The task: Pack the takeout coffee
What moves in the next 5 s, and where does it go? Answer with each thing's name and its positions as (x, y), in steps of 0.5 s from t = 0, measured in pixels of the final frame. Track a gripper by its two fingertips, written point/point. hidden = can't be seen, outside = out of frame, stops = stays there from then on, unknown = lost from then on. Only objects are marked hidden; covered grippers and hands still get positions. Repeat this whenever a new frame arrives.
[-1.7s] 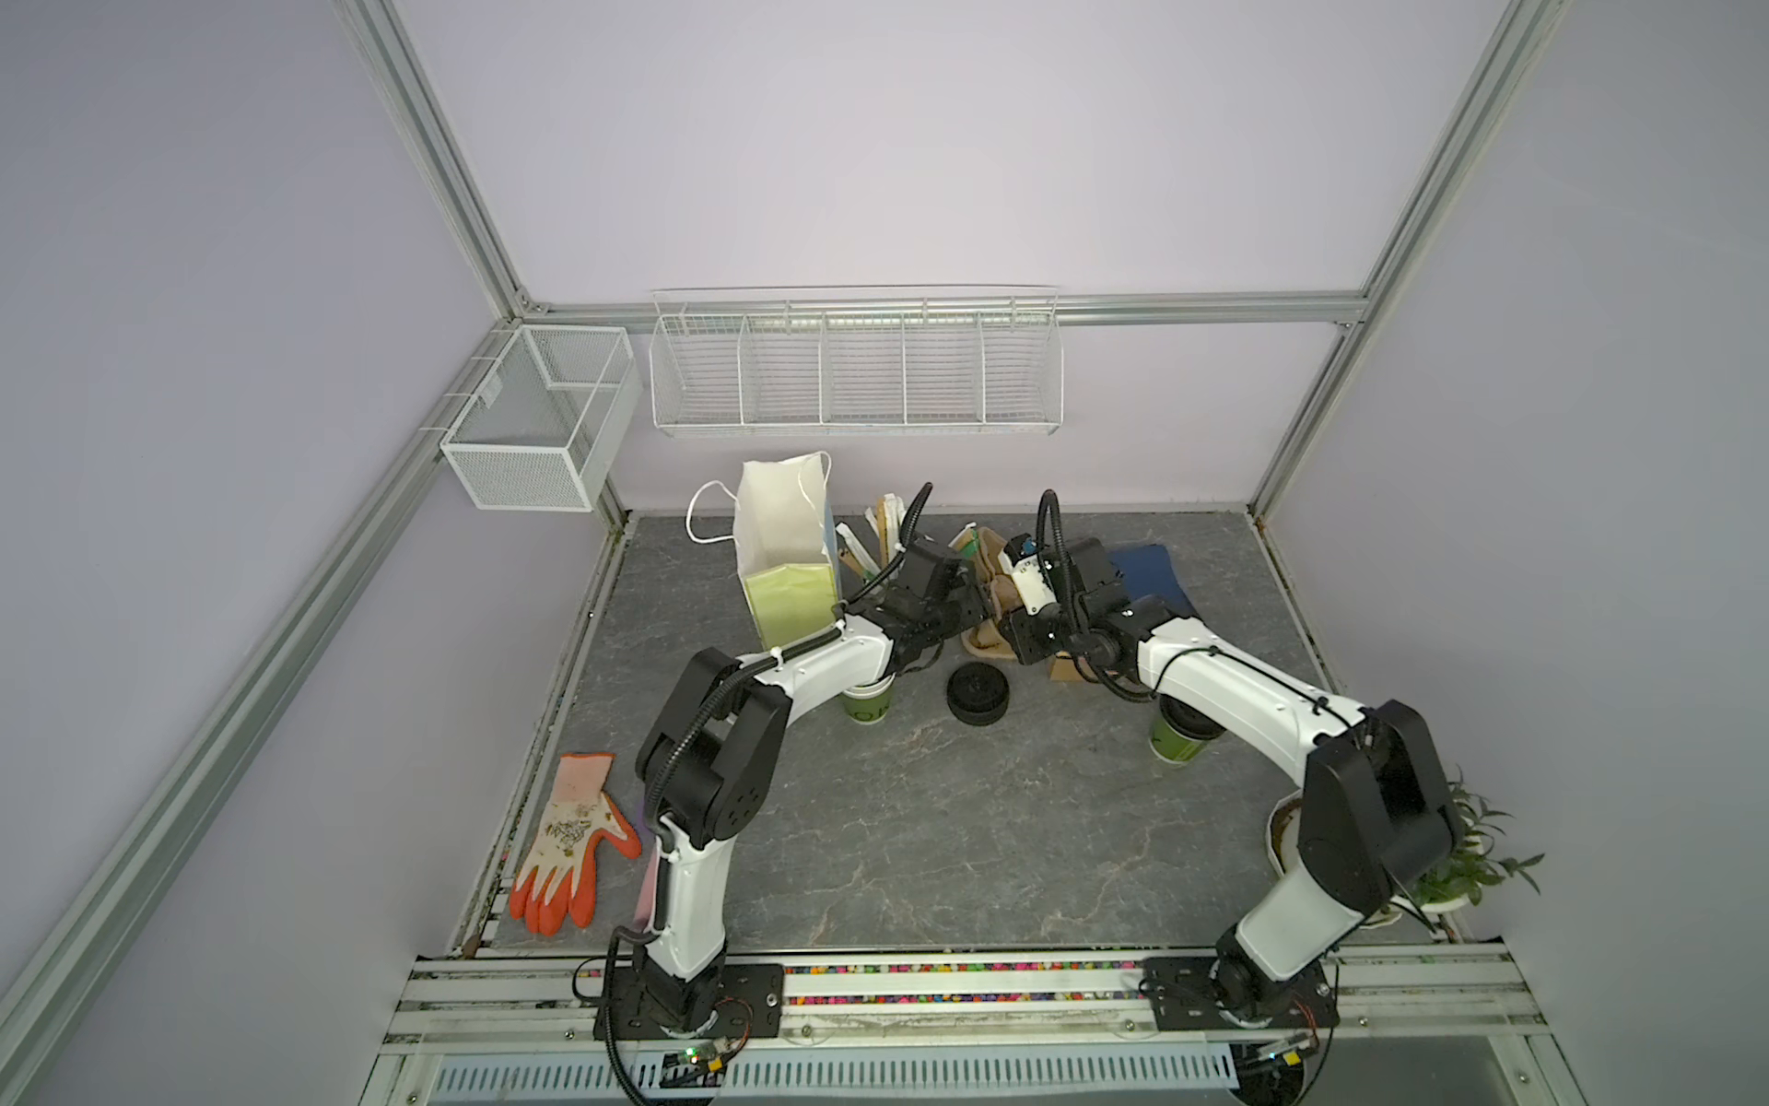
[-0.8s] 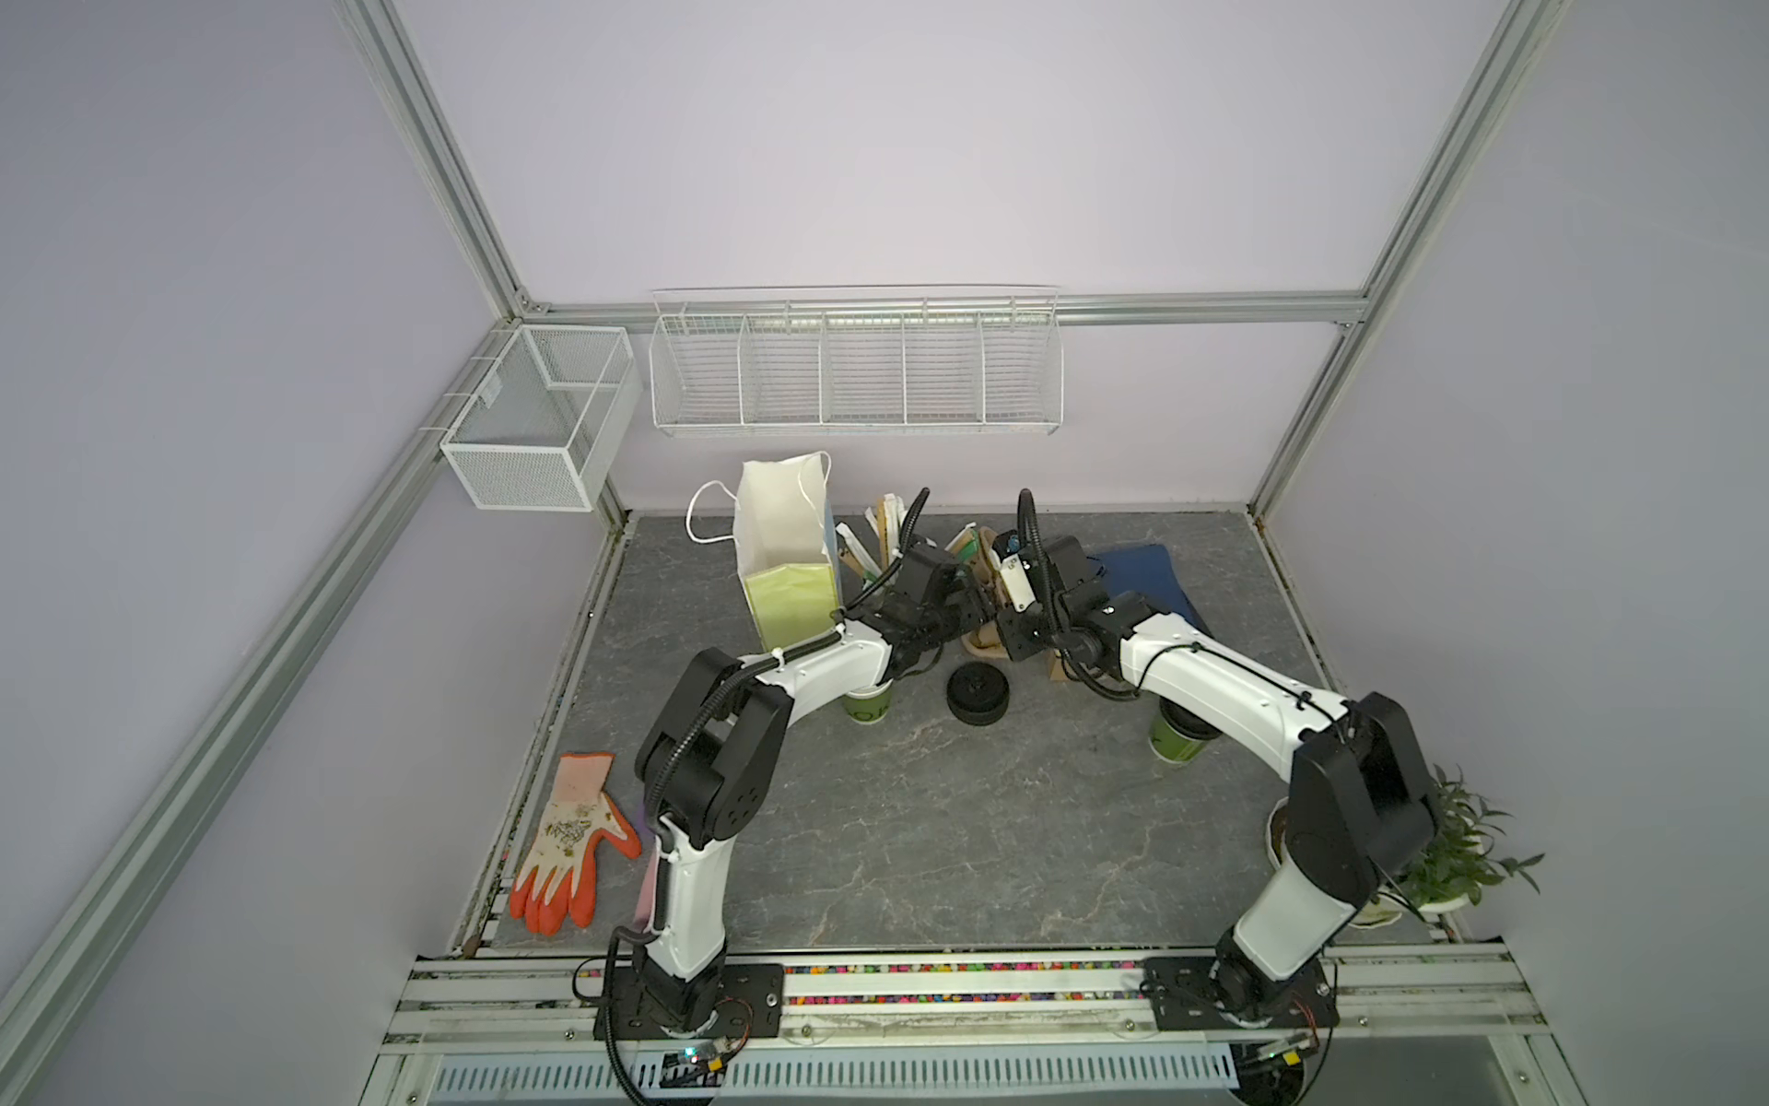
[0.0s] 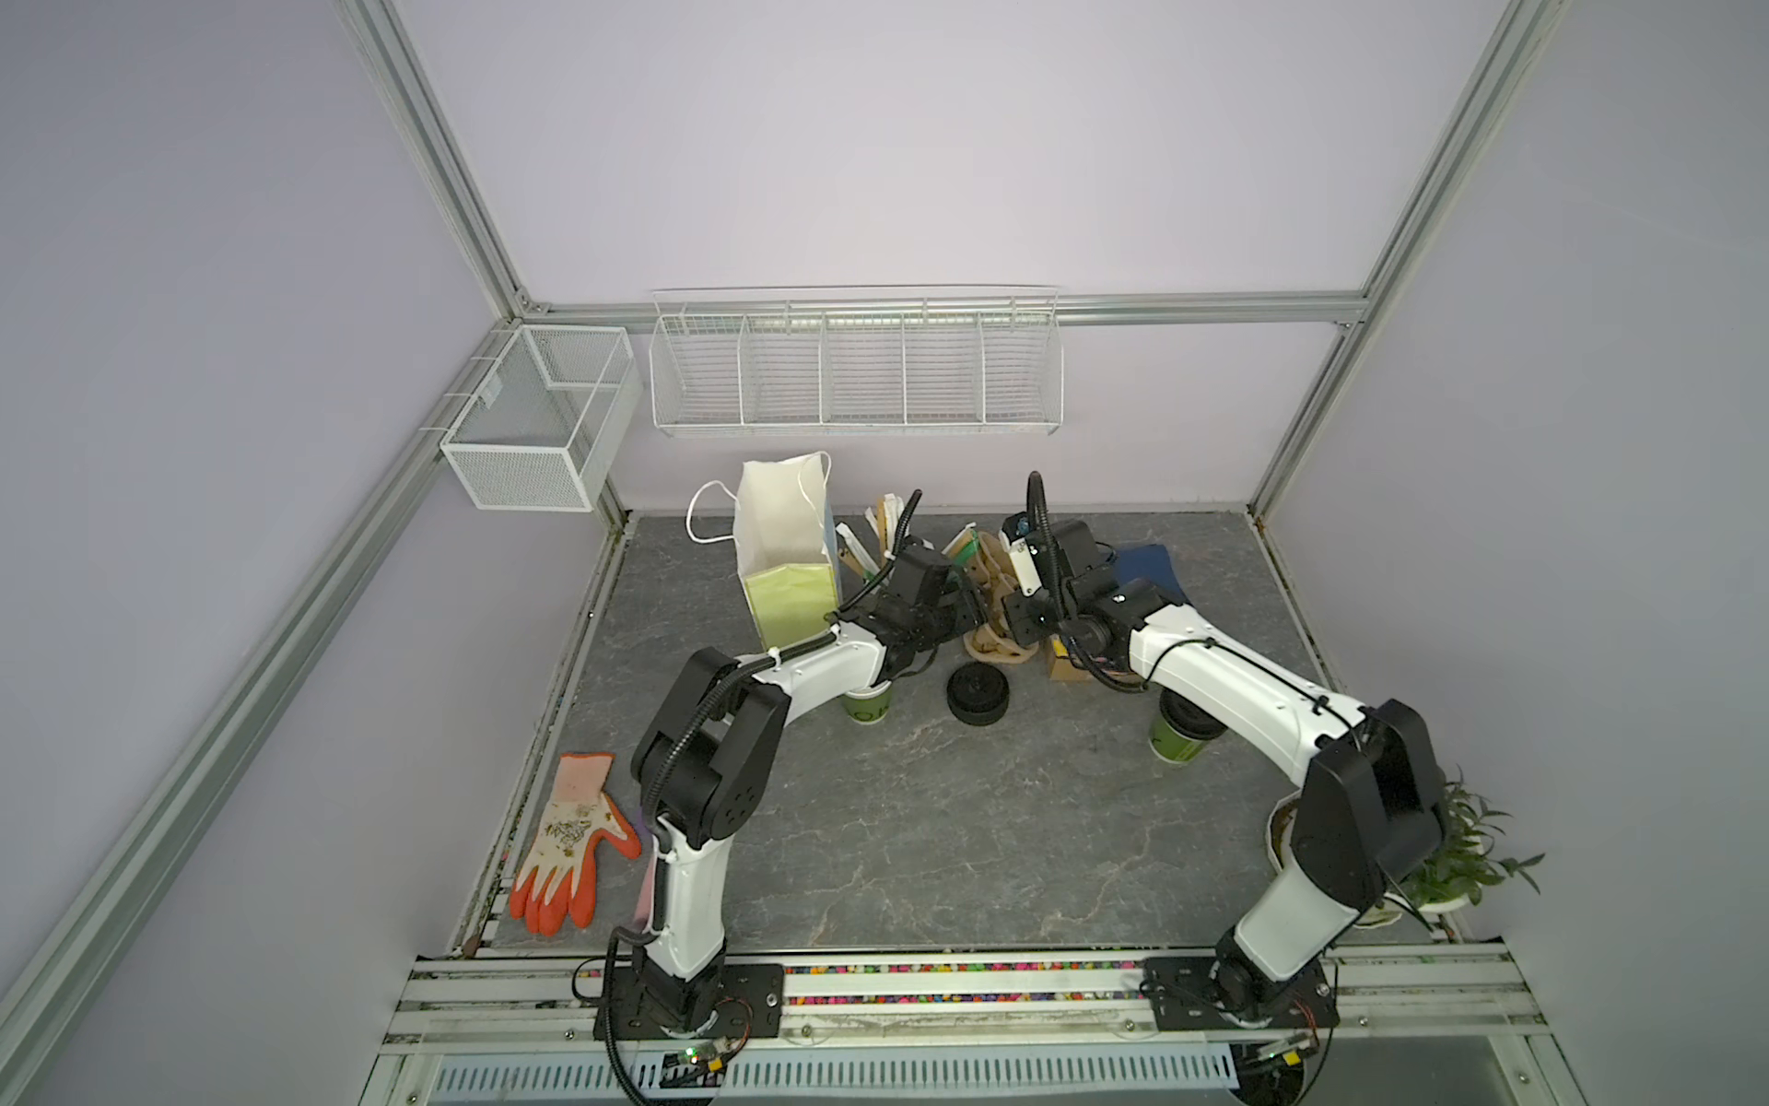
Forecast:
robot's left gripper: (956, 615)/(991, 598) (959, 607)/(994, 589) (962, 605)/(996, 588) (964, 618)/(999, 602) (949, 608)/(985, 590) (933, 604)/(968, 586) (914, 622)/(951, 604) (911, 622)/(948, 604) (911, 627)/(949, 609) (918, 632)/(956, 616) (945, 655)/(982, 641)
robot's right gripper: (1018, 599)/(1020, 598) (1023, 572)/(1025, 571) (1016, 553)/(1018, 552) (1006, 538)/(1011, 536) (1013, 614)/(1048, 605) (991, 656)/(1022, 636) (999, 669)/(1022, 650) (1007, 665)/(1024, 650) (1008, 661)/(1022, 649) (1013, 647)/(1021, 640) (1015, 630)/(1017, 628)

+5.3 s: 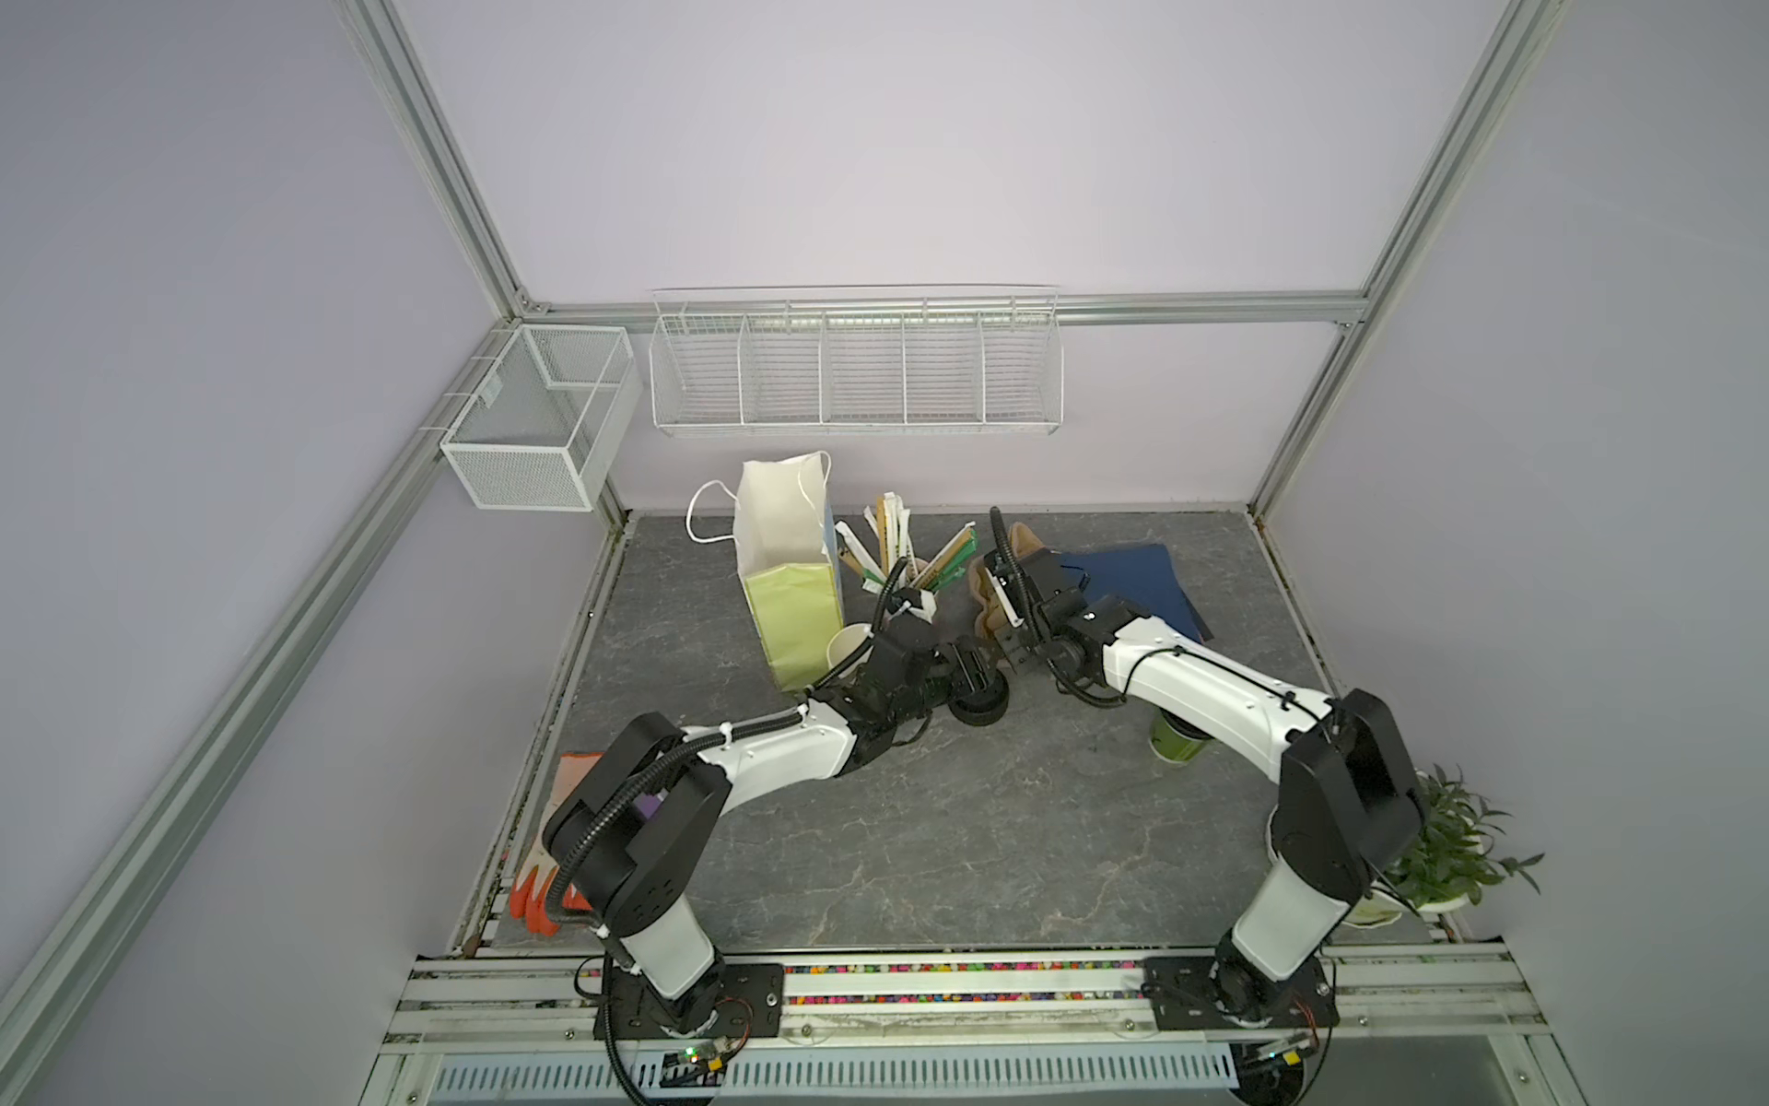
robot's right gripper: (1023, 628)/(1026, 627) (1025, 624)/(1027, 623) (1027, 627)/(1029, 627) (1025, 630)/(1027, 629) (1027, 620)/(1029, 619) (1031, 616)/(1033, 615) (1037, 613)/(1040, 612) (1049, 598)/(1052, 597) (1016, 614)/(1050, 606) stops

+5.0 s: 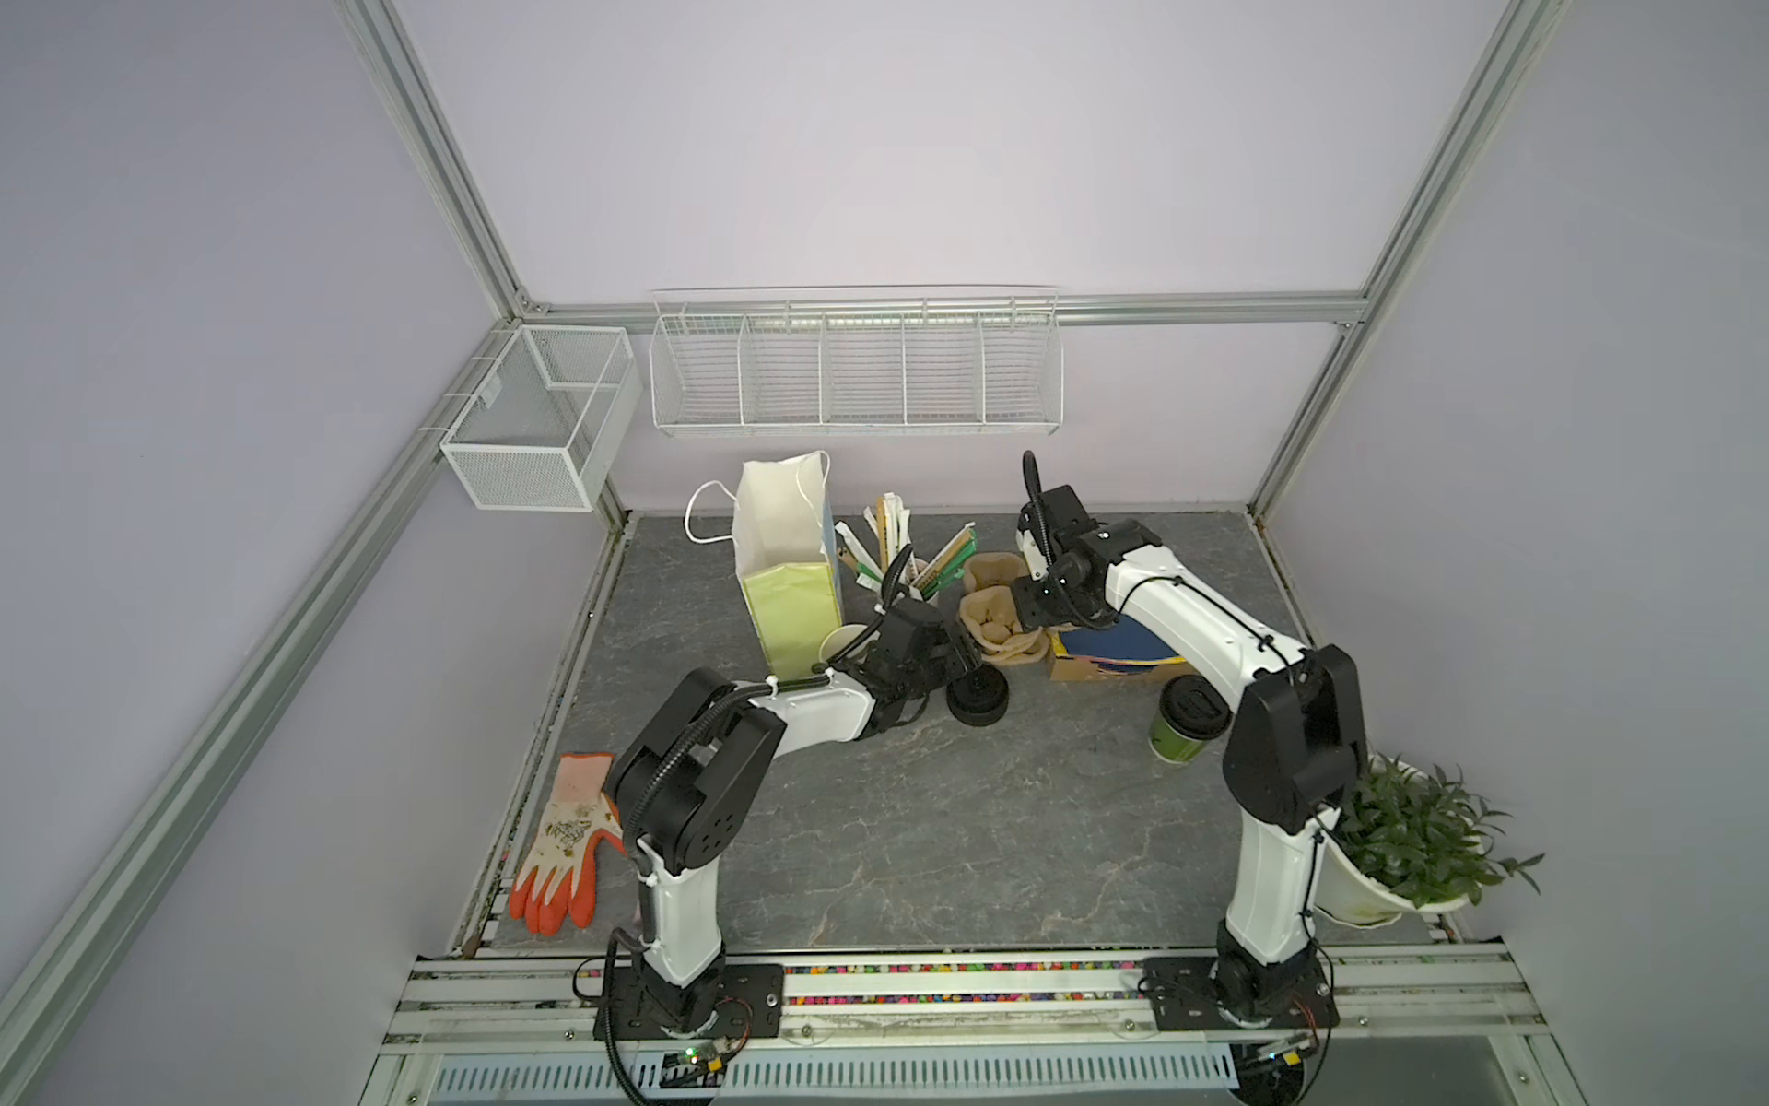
brown pulp cup carrier: (1009, 617) (1017, 614) (1025, 614) (1031, 611) (1030, 599) (1028, 586) (1038, 553) (1061, 636) (1057, 749) (1050, 780) (1050, 780)
robot's left gripper: (946, 659)/(981, 640) (954, 658)/(988, 639) (956, 655)/(990, 636) (957, 655)/(991, 635) (962, 654)/(995, 634) (963, 663)/(996, 644) (964, 660)/(996, 640) (932, 608)/(969, 589) (880, 603)/(925, 584) (781, 659)/(841, 642) (719, 691)/(788, 683)
robot's right gripper: (1020, 616)/(1052, 608) (1020, 632)/(1053, 642) (1023, 623)/(1048, 642) (1017, 647)/(1037, 672) (1014, 631)/(1024, 650) (1011, 628)/(1014, 633) (1011, 606)/(1012, 607) (1091, 675)/(1092, 676) (1074, 822)/(1078, 822) (1070, 772)/(1118, 779) (1058, 657)/(1089, 677)

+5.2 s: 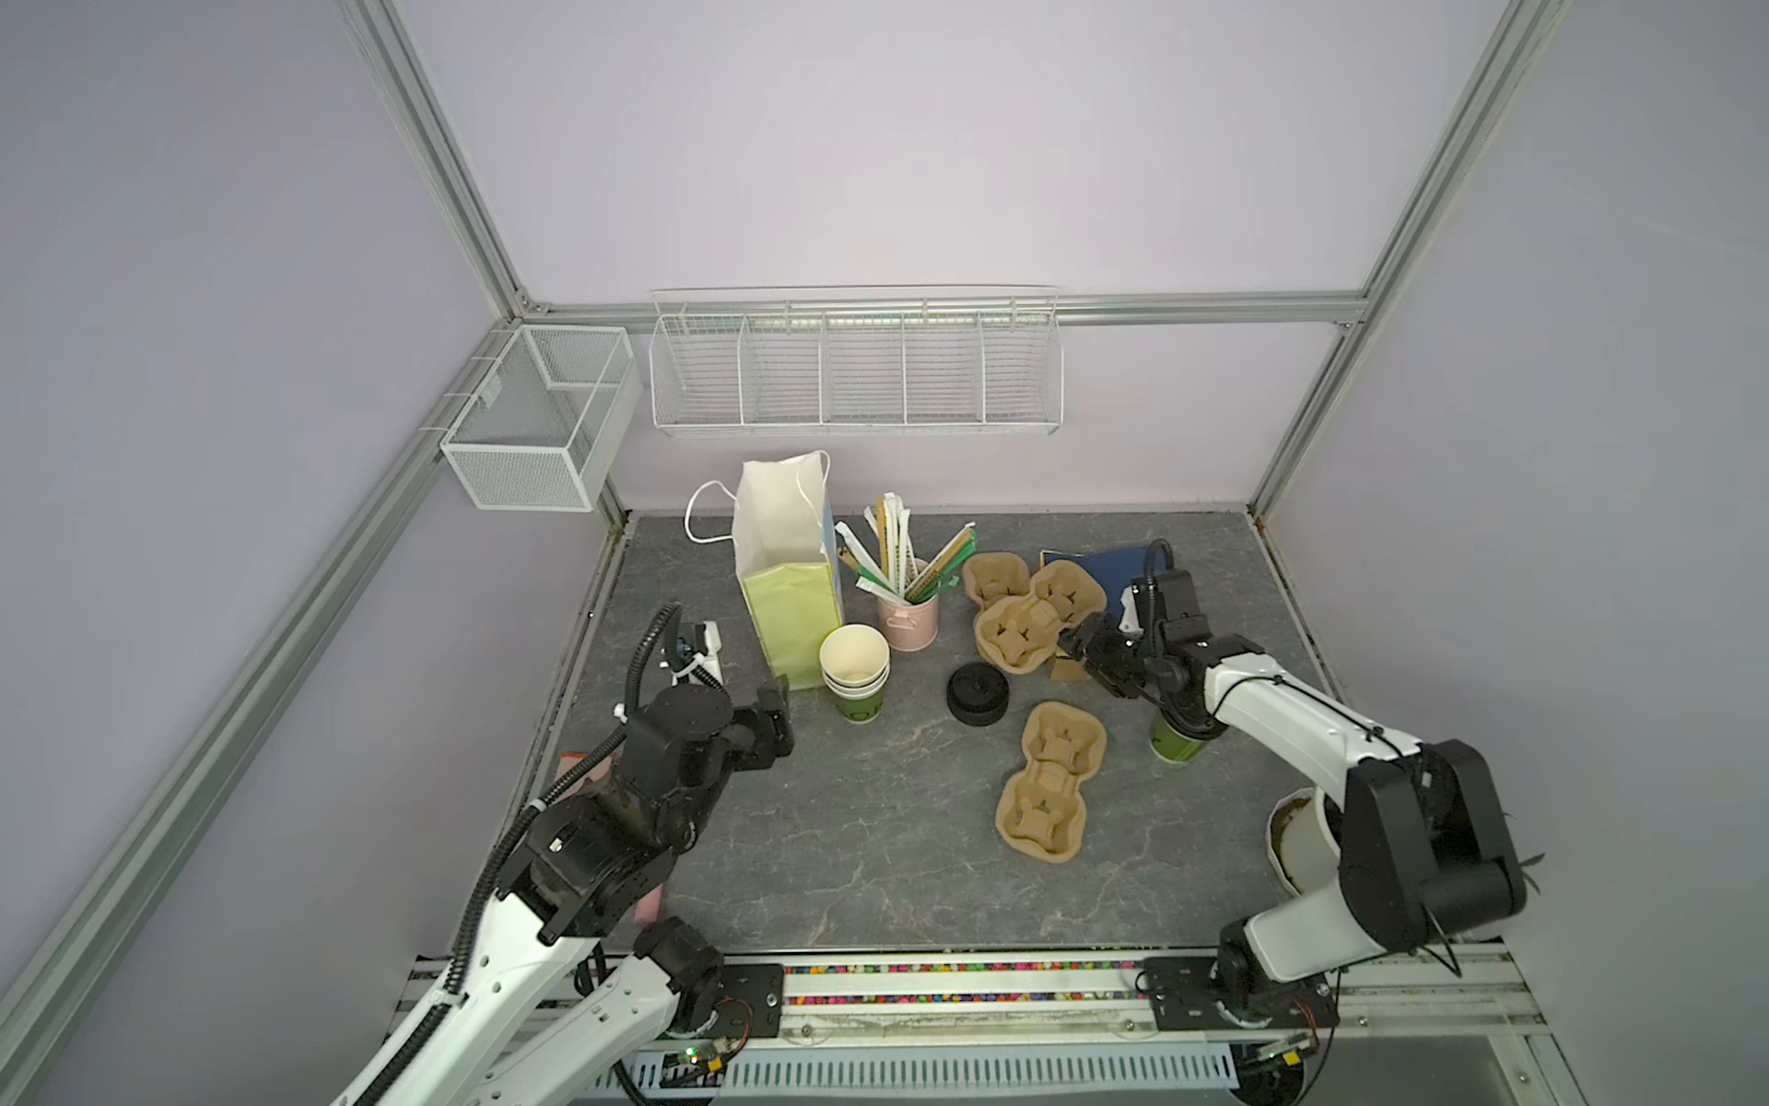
brown pulp cup carrier: (1039, 617) (1029, 605) (1019, 594) (1013, 596) (1010, 608) (1003, 618) (1002, 605) stops
robot's right gripper: (1058, 641)/(1083, 664) (1063, 611)/(1077, 629) (1058, 574)/(1061, 577) (1026, 561)/(1028, 562) (1030, 594)/(1032, 594) (1021, 587)/(1024, 588) (1017, 596)/(1020, 596) (1010, 559)/(1037, 567) (986, 596)/(1023, 602) (954, 727)/(991, 732) (934, 737)/(969, 743)

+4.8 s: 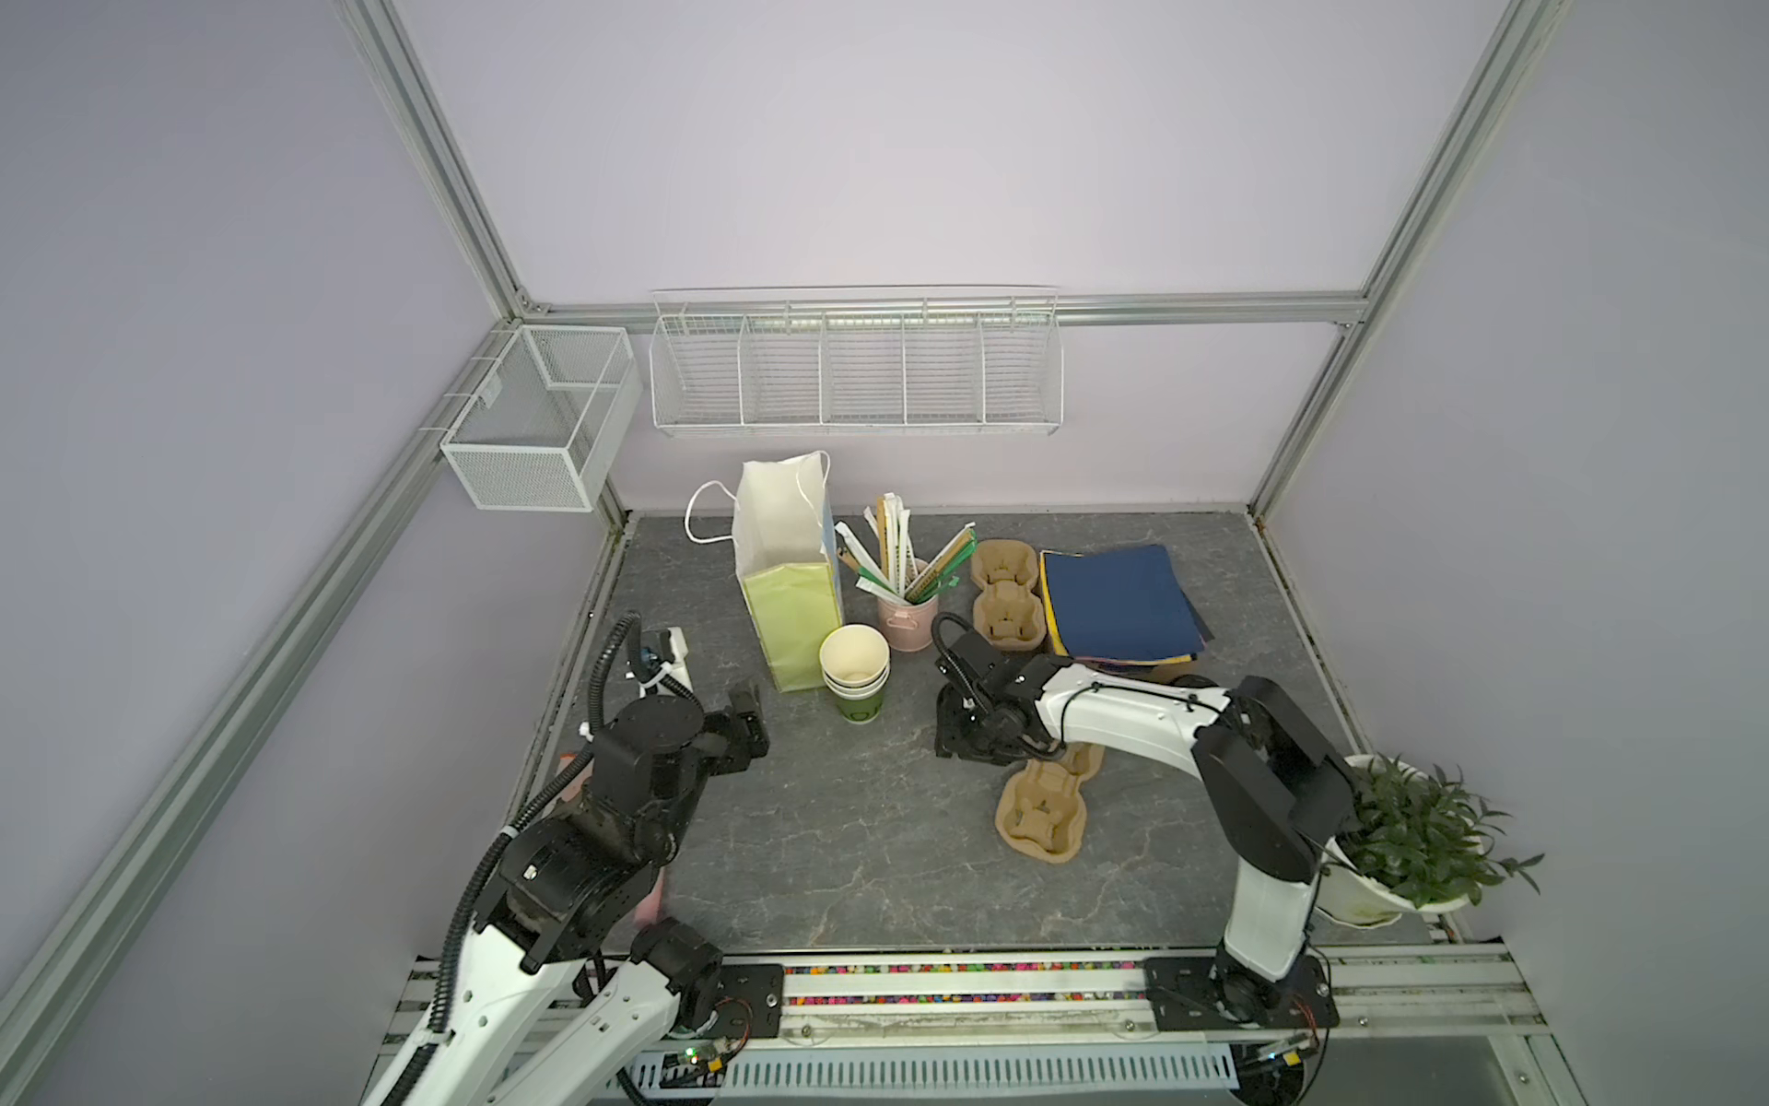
white and green paper bag: (788, 570) (788, 570) (788, 570) (788, 570) (788, 570) (788, 570) (788, 570) (768, 564) (716, 542) (721, 575) (777, 636)
robot's left gripper: (680, 693)/(755, 681) (679, 694)/(755, 681) (673, 681)/(751, 666) (611, 618)/(688, 583) (647, 583)/(716, 548) (696, 551)/(748, 526) (730, 535)/(744, 529) (715, 517)/(718, 516) (644, 512)/(647, 511) (621, 578)/(624, 576) (697, 608)/(699, 606)
robot's right gripper: (936, 745)/(971, 750) (948, 705)/(982, 711) (935, 733)/(972, 731) (959, 799)/(996, 794) (997, 790)/(1040, 783) (1032, 767)/(1082, 757) (1064, 770)/(1117, 759) (1081, 776)/(1135, 766) (1088, 772)/(1145, 762) (1105, 749)/(1169, 743) (1072, 748)/(1129, 743)

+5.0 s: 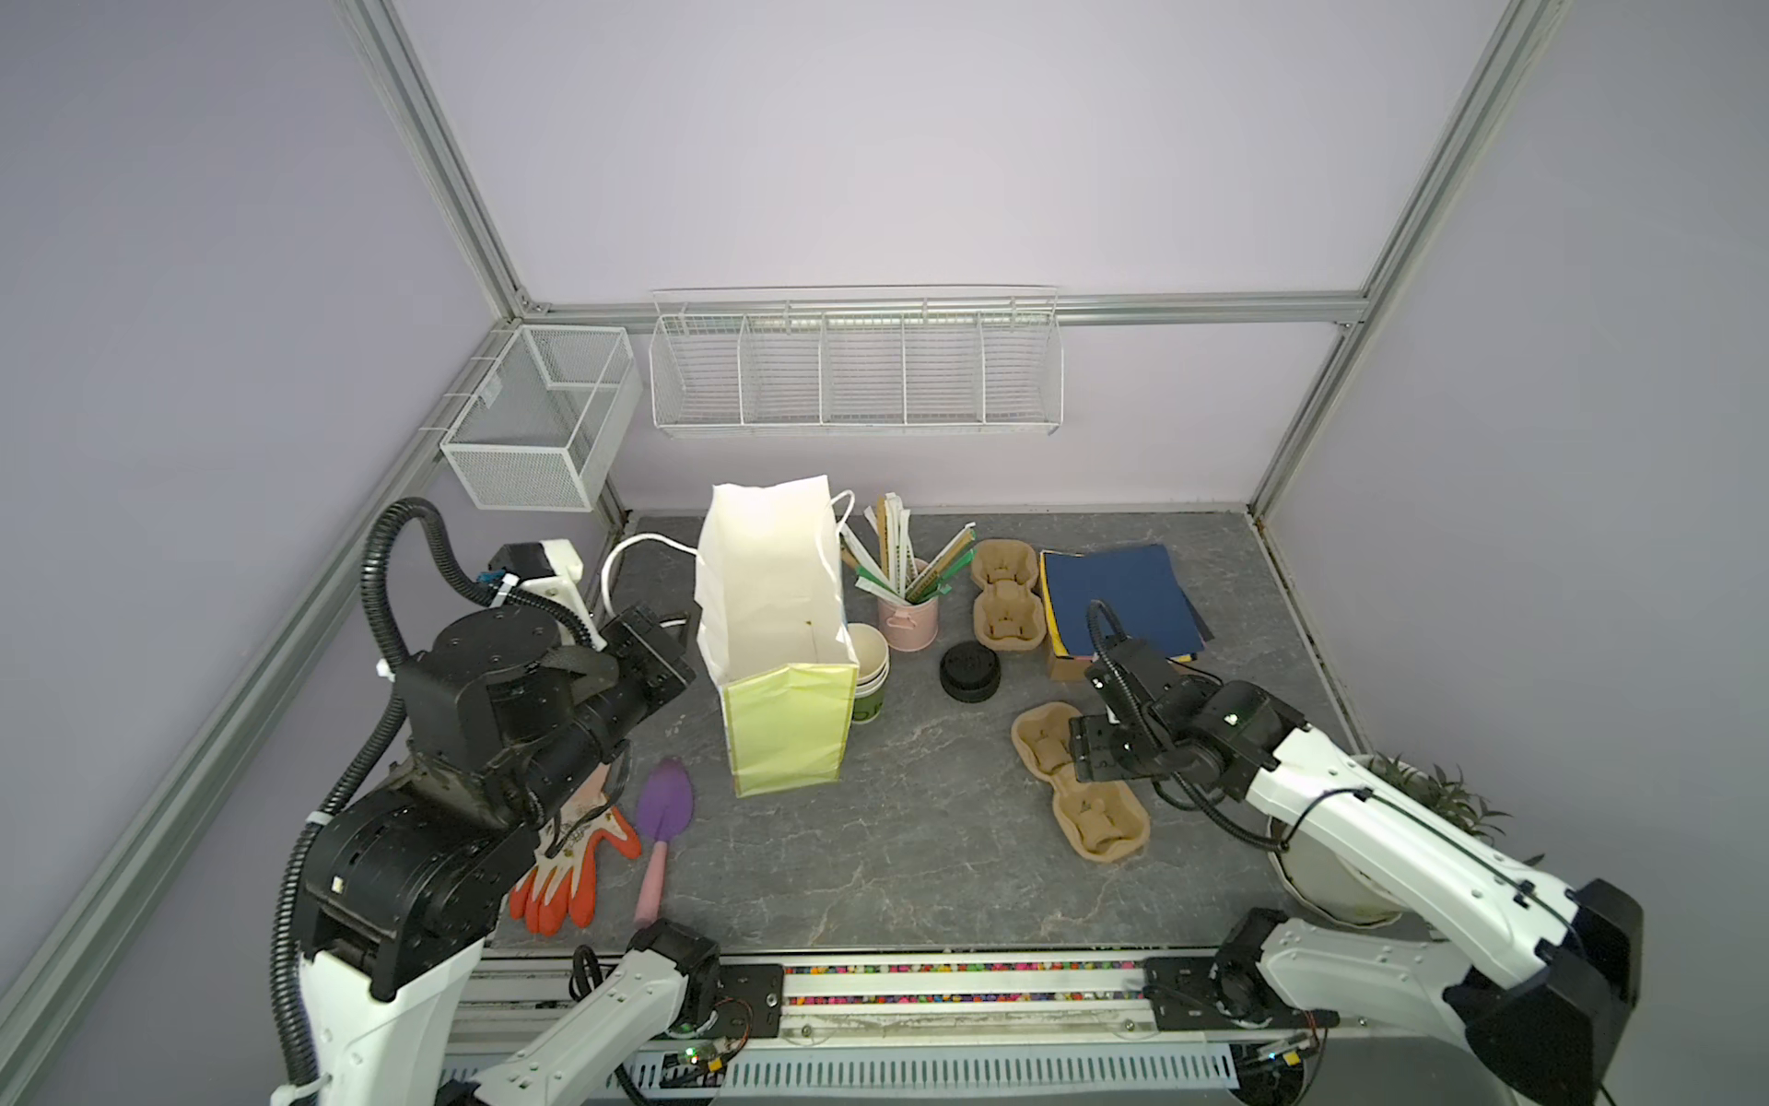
white and green paper bag: (777, 636) (880, 662) (950, 678) (960, 654) (978, 680) (988, 689) (1003, 698) (991, 718) (965, 741) (934, 763) (907, 769)
robot's left gripper: (697, 608)/(699, 606) (817, 605)/(820, 604) (881, 643)/(884, 642) (893, 643)/(896, 642) (928, 690)/(931, 689) (923, 696)/(926, 695) (951, 683)/(954, 682) (942, 737)/(945, 736) (905, 743)/(908, 741) (869, 743)/(882, 733) (826, 762)/(881, 728)
robot's right gripper: (1072, 748)/(1129, 743) (1053, 662)/(1106, 660) (1049, 679)/(1105, 677) (1041, 684)/(1095, 683) (1046, 666)/(1101, 667) (1049, 660)/(1102, 660) (1063, 658)/(1115, 657) (1065, 681)/(1117, 678) (1069, 708)/(1124, 703) (1068, 761)/(1125, 752) (1054, 773)/(1106, 763)

